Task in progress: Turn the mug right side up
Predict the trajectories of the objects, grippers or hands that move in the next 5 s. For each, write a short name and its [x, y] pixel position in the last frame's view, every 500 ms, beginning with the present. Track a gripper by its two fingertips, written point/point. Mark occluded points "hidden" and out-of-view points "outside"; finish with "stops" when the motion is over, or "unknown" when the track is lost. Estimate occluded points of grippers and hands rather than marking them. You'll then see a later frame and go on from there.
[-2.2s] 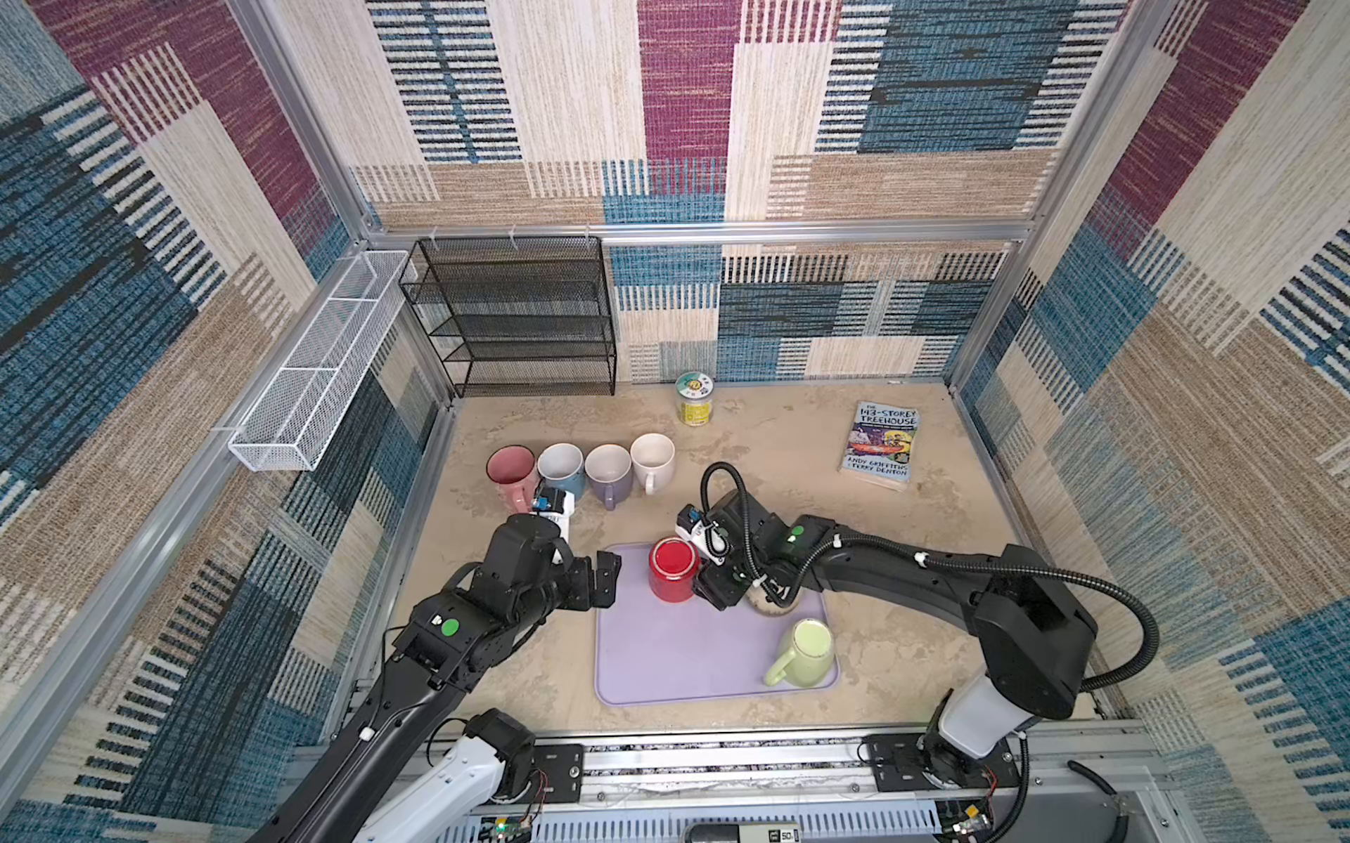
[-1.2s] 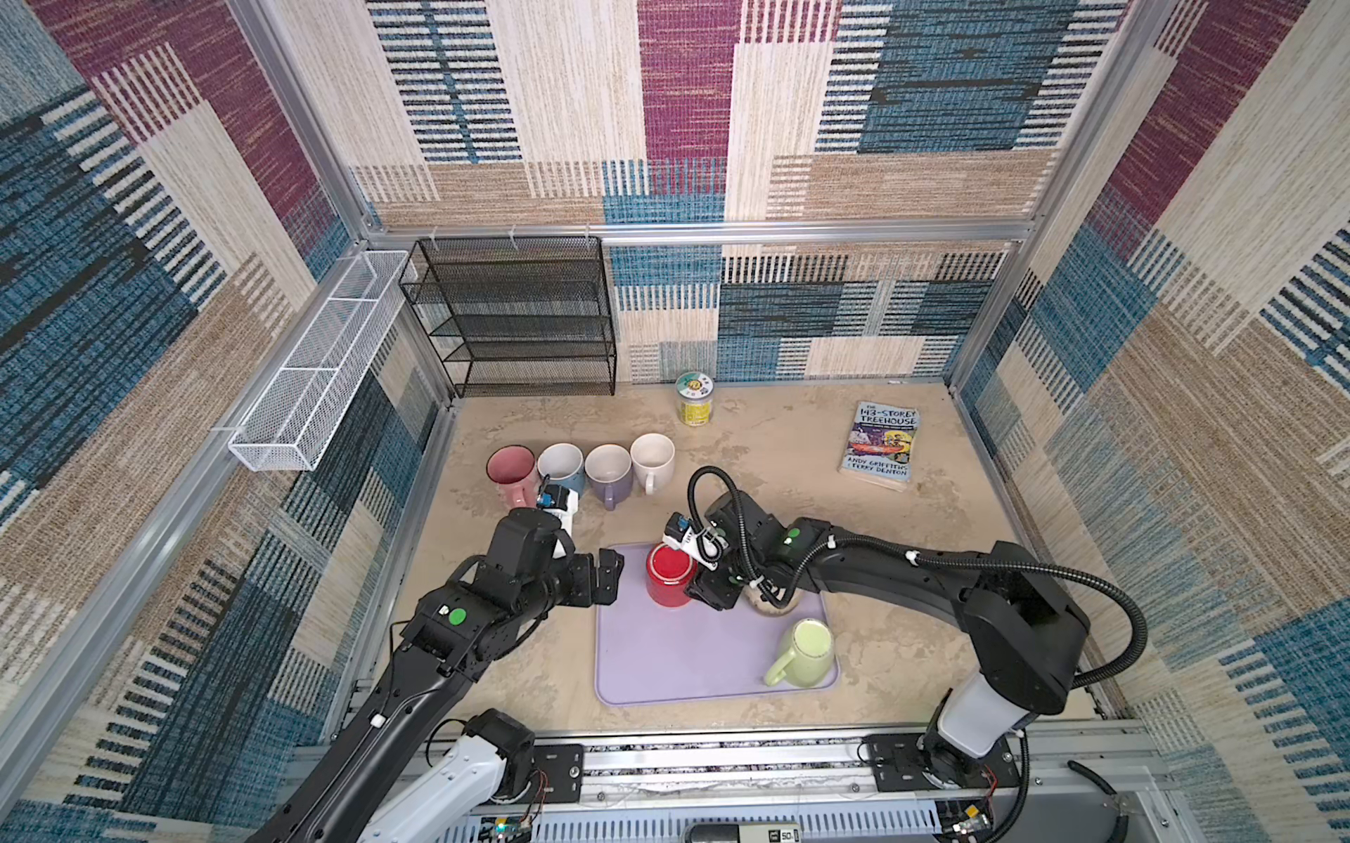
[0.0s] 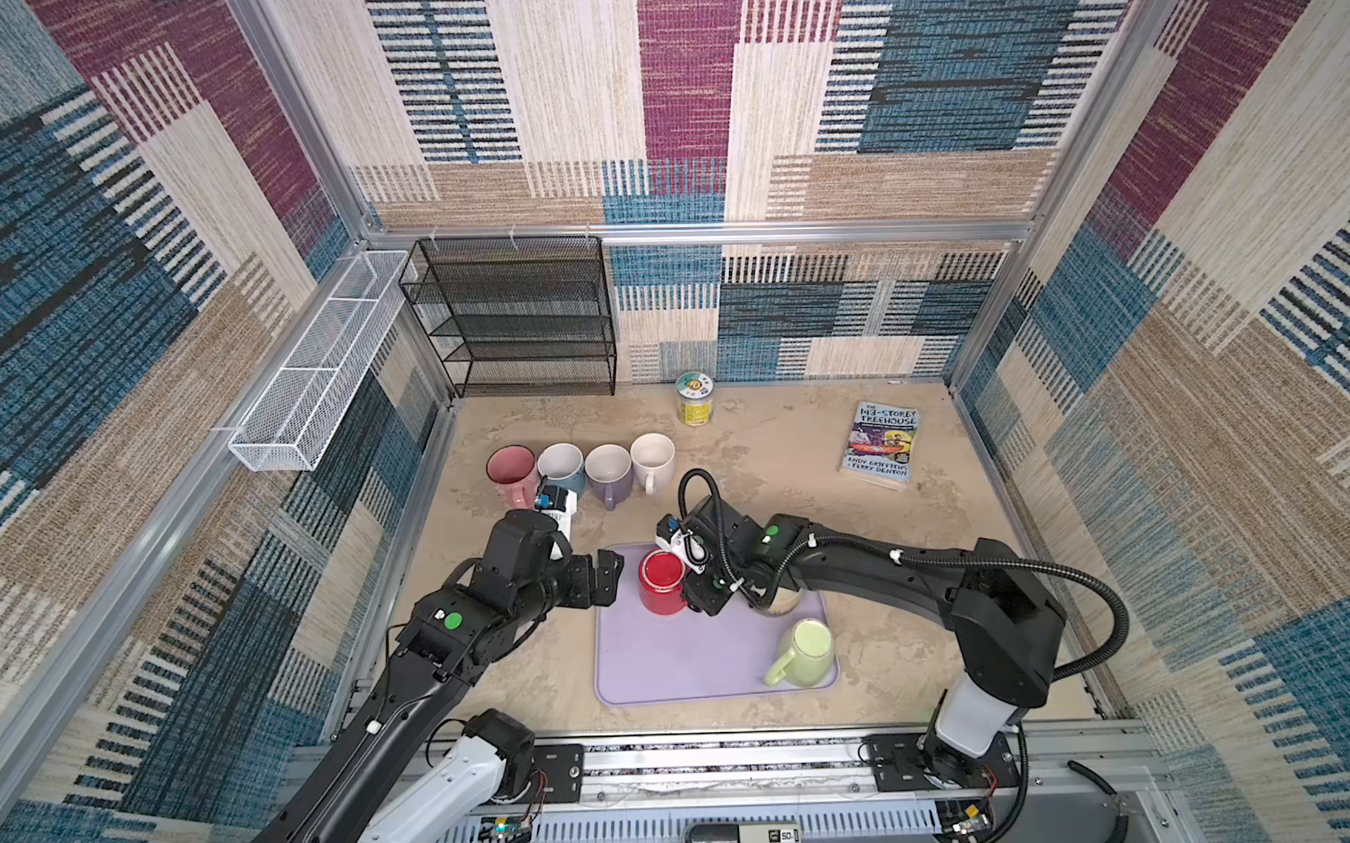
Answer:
red mug: [662, 582] [663, 583] [666, 579] [671, 573] [674, 558] [677, 544] [721, 508] [749, 497] stops
robot's left gripper: [564, 558]/[622, 561] [563, 558]/[621, 561] [563, 558]/[621, 561] [563, 557]/[620, 561] [569, 554]/[625, 560] [585, 550]/[636, 561] [628, 551]/[662, 561] [671, 538]/[694, 552] [708, 539]/[723, 558] [727, 536]/[737, 553] [738, 534]/[745, 547]
robot's right gripper: [684, 597]/[695, 584] [686, 601]/[694, 592] [687, 597]/[692, 592] [693, 592]/[697, 587] [696, 581]/[701, 576] [700, 576]/[704, 570] [735, 548]/[738, 543] [758, 538]/[759, 534] stops

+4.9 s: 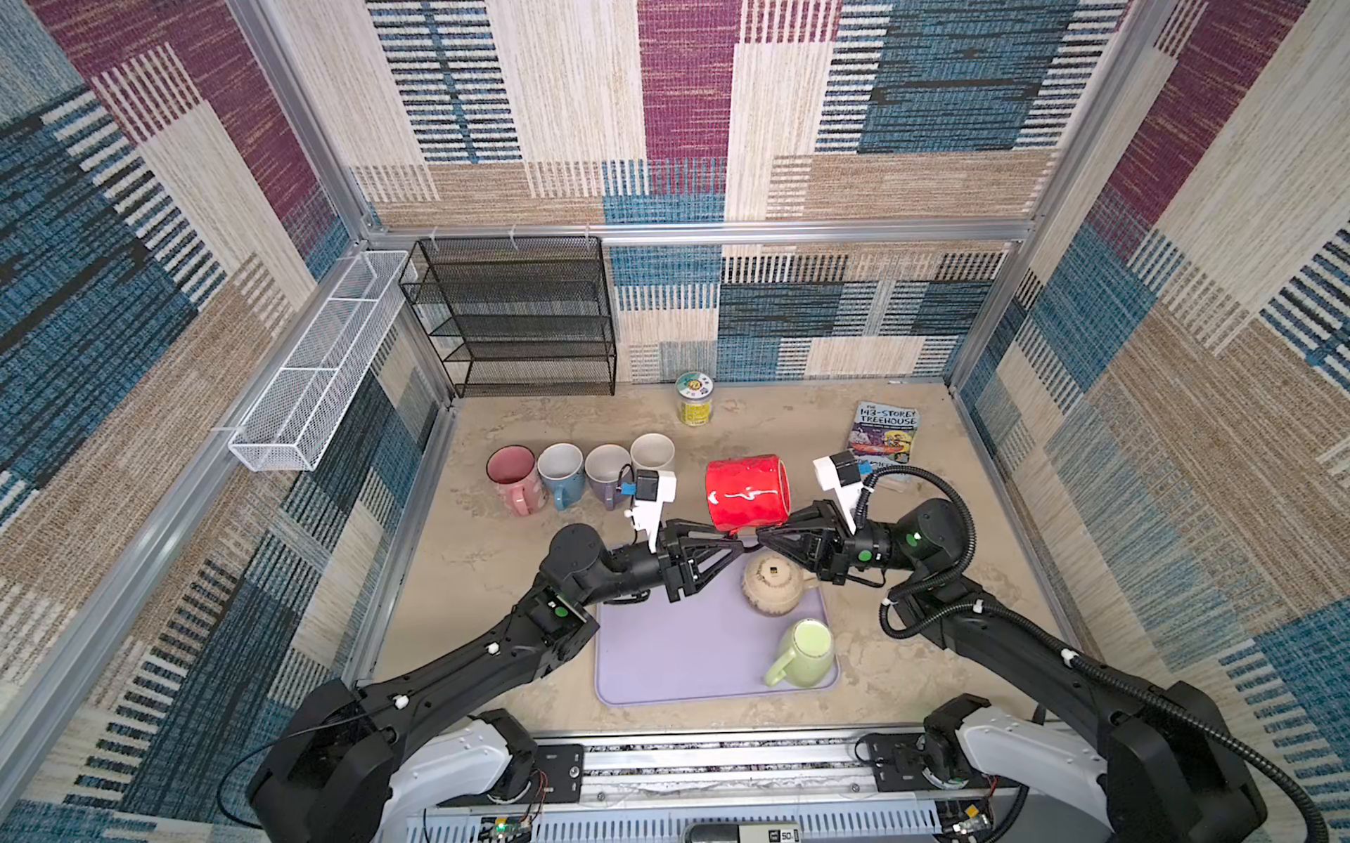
red mug: [747, 493] [750, 493] [759, 492] [757, 495] [747, 504] [726, 502] [694, 506] [688, 502] [694, 496] [698, 480] [701, 471]
robot's left gripper: [735, 534]/[742, 548] [749, 537]/[754, 546] [757, 534]/[759, 538] [753, 538]/[756, 542] [743, 544]/[746, 548] [724, 544]/[729, 547] [695, 545]/[701, 546] [683, 540]/[691, 540] [682, 536]/[691, 537] [685, 517]/[694, 518] [690, 504]/[698, 505]
robot's right gripper: [760, 534]/[758, 529] [760, 535]/[759, 530] [762, 534]/[761, 529] [760, 537]/[759, 531] [757, 547]/[754, 525] [753, 548]/[754, 525] [753, 550]/[757, 528] [752, 549]/[765, 529] [760, 544]/[786, 527] [783, 541]/[818, 530] [796, 539]/[834, 534]

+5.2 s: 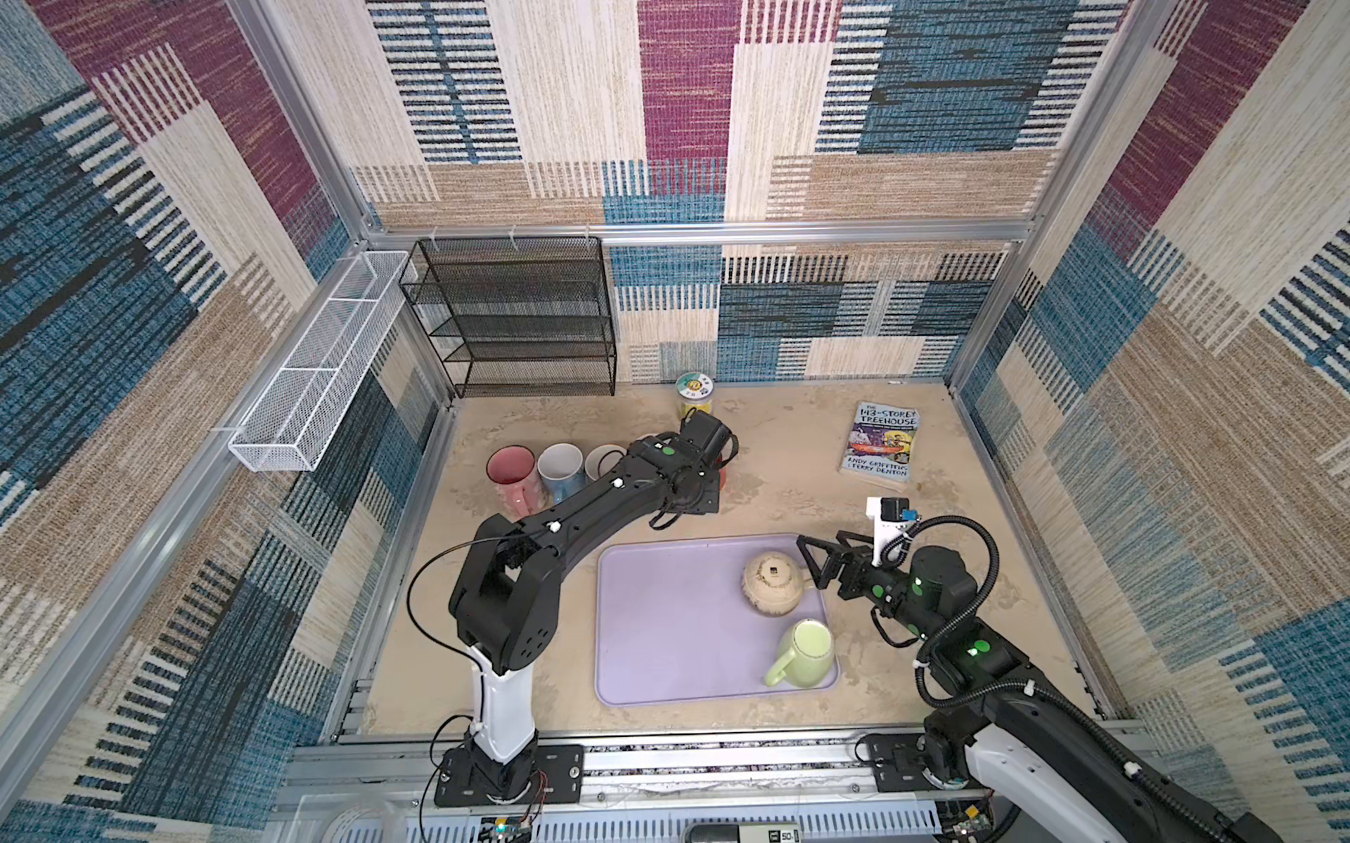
round beige mug: [774, 582] [774, 582] [774, 582] [774, 582] [774, 582] [774, 582] [774, 582] [765, 580] [732, 571] [714, 565] [705, 563]
robot's left gripper: [692, 500]/[701, 500] [693, 496]/[701, 497] [693, 496]/[700, 496] [693, 492]/[701, 492] [689, 487]/[706, 487] [679, 480]/[708, 480] [655, 489]/[697, 488] [617, 511]/[661, 513] [585, 535]/[630, 538] [570, 544]/[617, 548] [568, 551]/[615, 556]
robot's right gripper: [799, 540]/[836, 535] [800, 540]/[836, 536] [800, 541]/[836, 537] [799, 540]/[836, 535] [795, 544]/[831, 537] [787, 543]/[822, 531] [785, 553]/[820, 544] [757, 586]/[796, 579] [723, 589]/[762, 580] [674, 598]/[712, 583] [676, 592]/[704, 575]

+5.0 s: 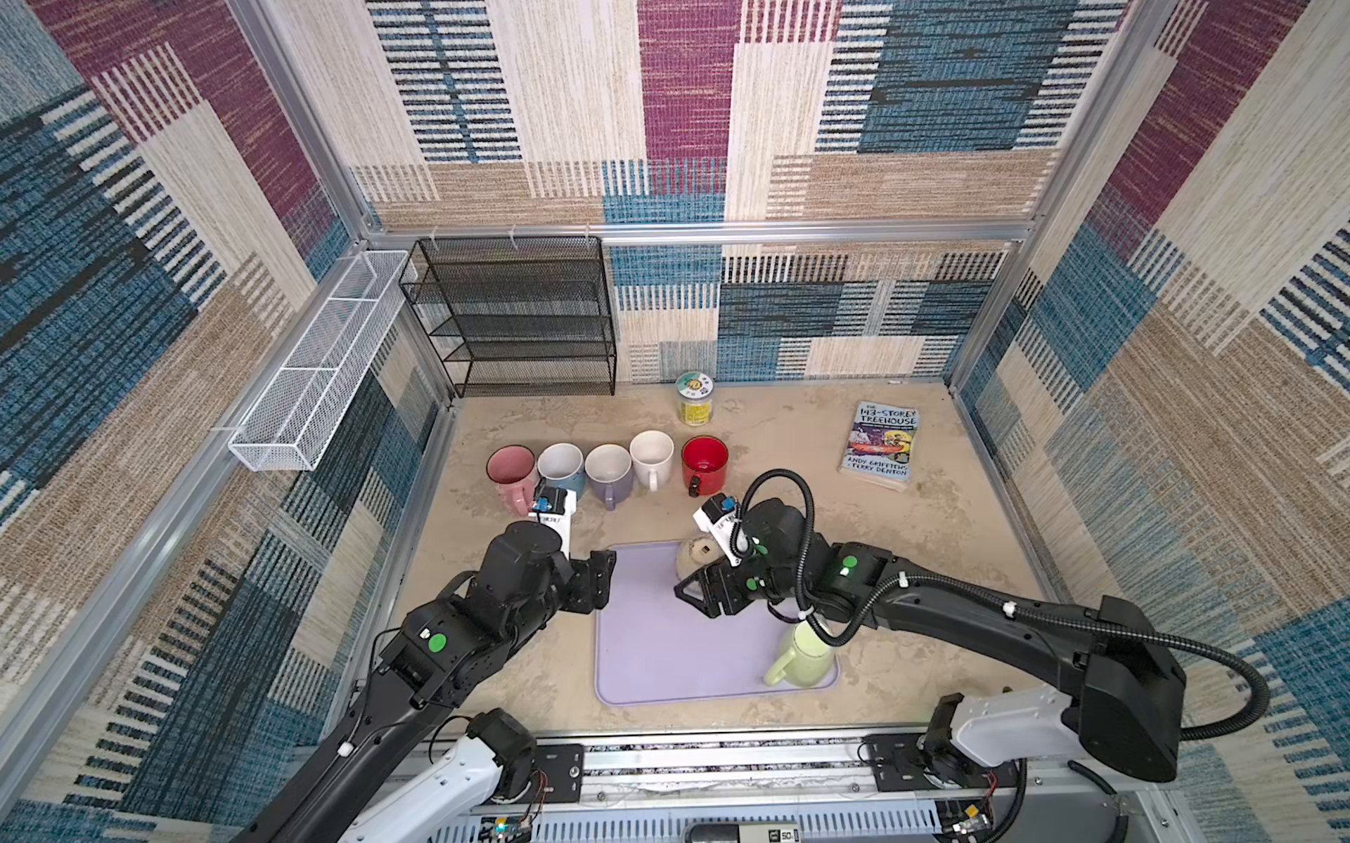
robot's right gripper: [676, 592]/[704, 575] [710, 578]/[731, 566] [723, 589]/[744, 576] [726, 585]/[746, 573] [726, 589]/[741, 579] [730, 587]/[734, 584] [727, 585]/[734, 580] [714, 579]/[721, 575] [724, 587]/[731, 583] stops

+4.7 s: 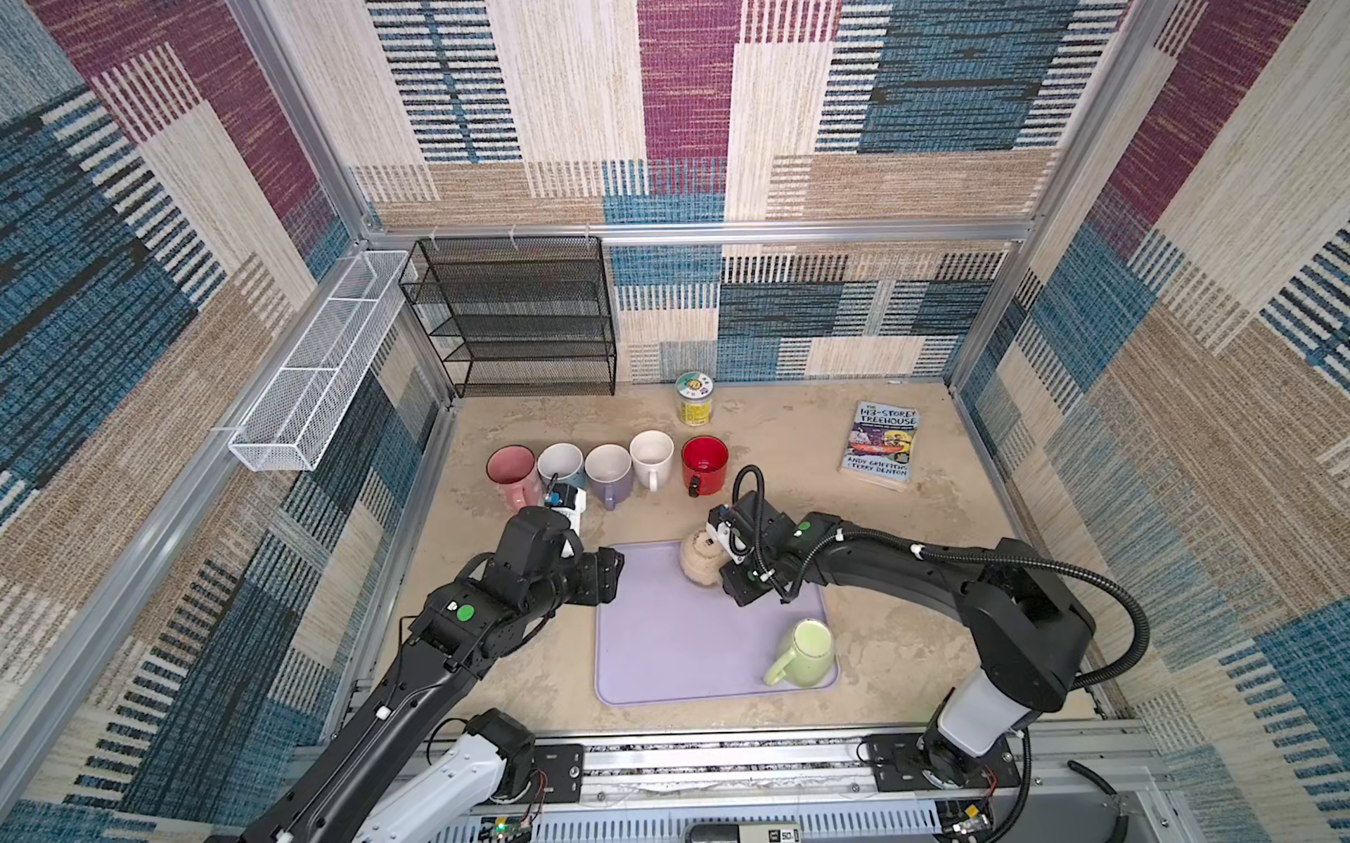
round beige mug: [707, 556] [707, 547] [707, 537] [705, 522] [702, 500] stops
robot's left gripper: [578, 557]/[622, 560] [581, 558]/[624, 561] [603, 573]/[640, 573] [630, 571]/[658, 574] [667, 562]/[686, 570] [692, 545]/[705, 553] [709, 528]/[718, 535] [722, 529]/[729, 535] stops
robot's right gripper: [727, 588]/[736, 583] [730, 586]/[737, 582] [722, 579]/[728, 576] [724, 553]/[728, 551] [719, 529]/[720, 529] stops

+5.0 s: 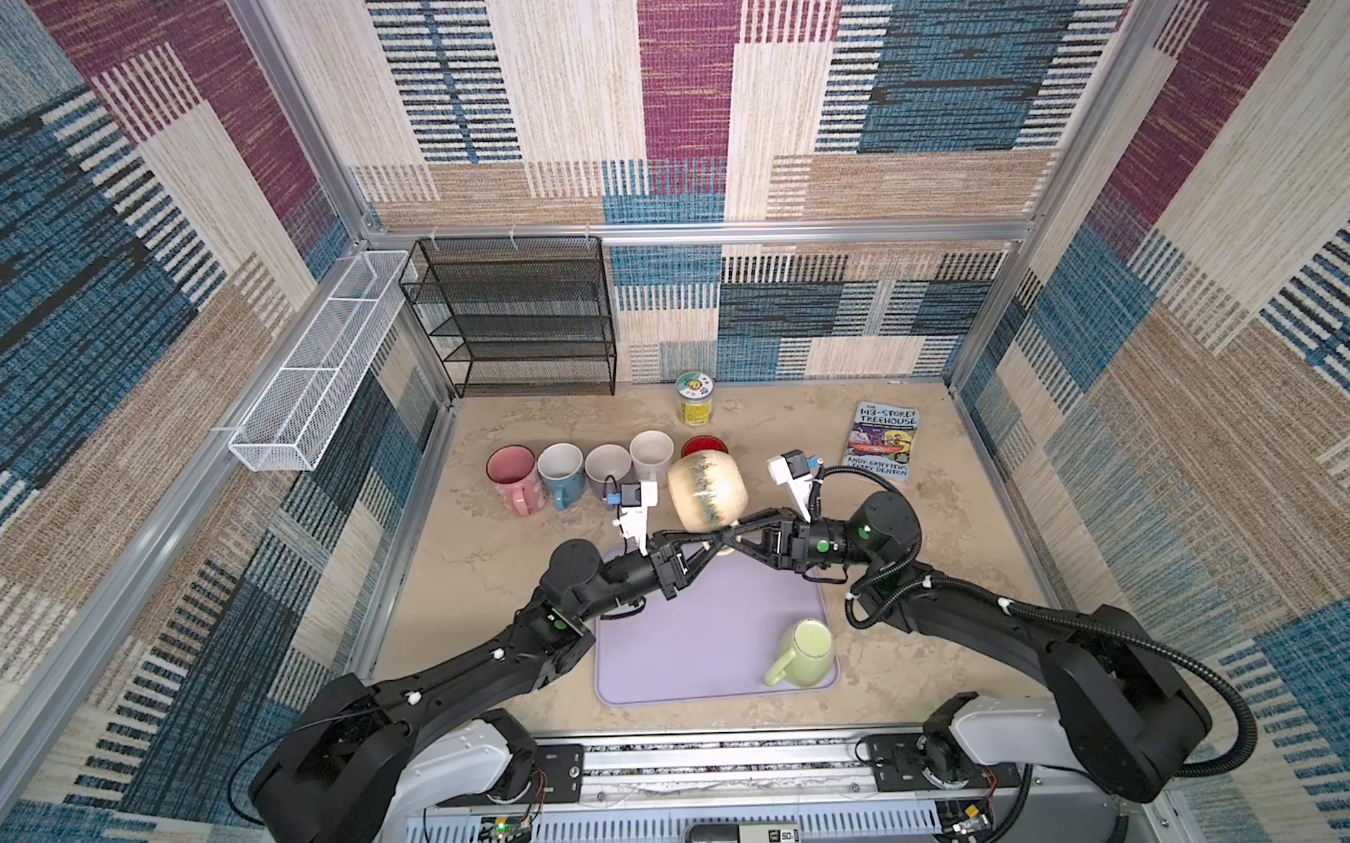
round beige mug: [707, 493] [702, 497] [700, 504] [710, 507] [729, 504] [743, 495] [747, 486] [753, 476] hidden hidden hidden
robot's left gripper: [719, 534]/[723, 537] [713, 540]/[717, 542] [706, 545]/[712, 547] [711, 549]/[718, 549] [729, 542]/[736, 542] [738, 530]/[747, 529] [740, 520]/[750, 521] [743, 505]/[752, 507] [742, 497]/[751, 499] stops
robot's right gripper: [724, 535]/[722, 530] [724, 537]/[720, 527] [722, 538]/[729, 528] [735, 542]/[750, 531] [771, 531]/[791, 530] [790, 542]/[811, 546] stops

